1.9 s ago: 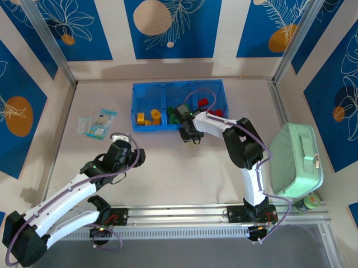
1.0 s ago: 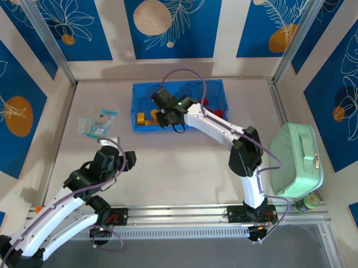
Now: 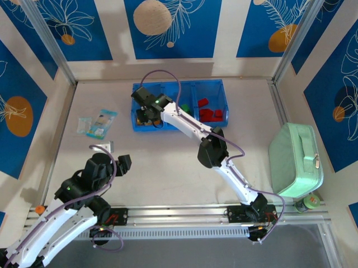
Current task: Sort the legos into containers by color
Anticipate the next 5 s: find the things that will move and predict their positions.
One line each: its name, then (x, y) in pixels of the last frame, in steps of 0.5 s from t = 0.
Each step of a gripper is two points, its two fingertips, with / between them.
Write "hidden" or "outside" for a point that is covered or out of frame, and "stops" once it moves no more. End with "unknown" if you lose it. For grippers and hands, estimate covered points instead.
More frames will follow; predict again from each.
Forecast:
robot's left gripper: (113, 157)/(127, 156) (113, 158)/(127, 157) (113, 155)/(128, 154) (112, 151)/(128, 151) (107, 145)/(126, 145) (105, 145)/(124, 146) (101, 143)/(120, 144) (97, 148)/(118, 148) (92, 149)/(115, 147) (88, 149)/(110, 146) (87, 148)/(109, 144)
robot's right gripper: (145, 119)/(150, 117) (142, 116)/(154, 113) (151, 114)/(164, 110) (191, 132)/(205, 127) (229, 140)/(252, 140) (233, 147)/(255, 148) (233, 147)/(256, 148) (234, 148)/(256, 150) (235, 148)/(257, 150) (243, 145)/(263, 151) (240, 141)/(260, 147)

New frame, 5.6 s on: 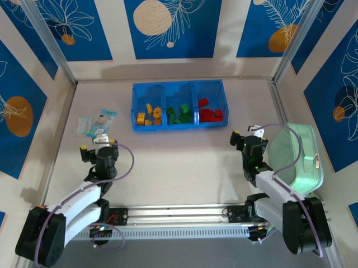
robot's left gripper: (85, 146)/(107, 141) (84, 146)/(106, 139) (86, 145)/(107, 138) (86, 141)/(107, 134) (91, 138)/(111, 132) (95, 135)/(115, 132) (99, 134)/(119, 132) (105, 130)/(125, 131) (101, 126)/(121, 125) (103, 127)/(122, 127) (108, 127)/(127, 129)
robot's right gripper: (239, 132)/(259, 137) (241, 130)/(261, 136) (240, 130)/(260, 135) (243, 129)/(262, 135) (232, 128)/(252, 130) (228, 126)/(249, 126) (228, 126)/(248, 126) (229, 122)/(248, 123) (230, 125)/(249, 126) (230, 125)/(249, 126) (226, 125)/(243, 124)

